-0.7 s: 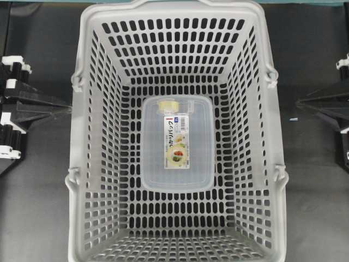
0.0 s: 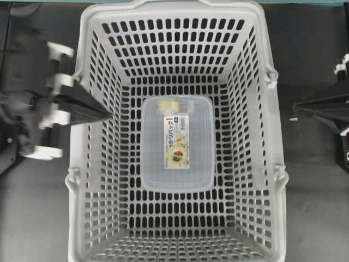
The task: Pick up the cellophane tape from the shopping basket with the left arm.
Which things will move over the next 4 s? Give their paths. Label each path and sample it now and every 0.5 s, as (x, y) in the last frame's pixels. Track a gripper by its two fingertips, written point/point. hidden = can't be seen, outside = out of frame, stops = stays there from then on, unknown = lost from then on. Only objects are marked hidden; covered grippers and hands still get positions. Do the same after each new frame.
yellowish cellophane tape roll: (177, 155) (177, 155) (177, 155) hidden hidden hidden hidden (179, 140) (178, 141)
robot's left gripper: (111, 112)/(110, 117) (155, 124)/(153, 142) (182, 133)/(177, 176) (183, 139)/(178, 179) (179, 138)/(175, 175) (180, 148)/(177, 170) (183, 136)/(180, 161) (184, 126)/(181, 154) (182, 127)/(180, 155)
robot's right gripper: (307, 114)/(306, 106) (308, 131)/(304, 96) (310, 136)/(306, 90) (311, 136)/(307, 89) (311, 135)/(307, 89) (311, 136)/(307, 89) (313, 135)/(308, 89) stops

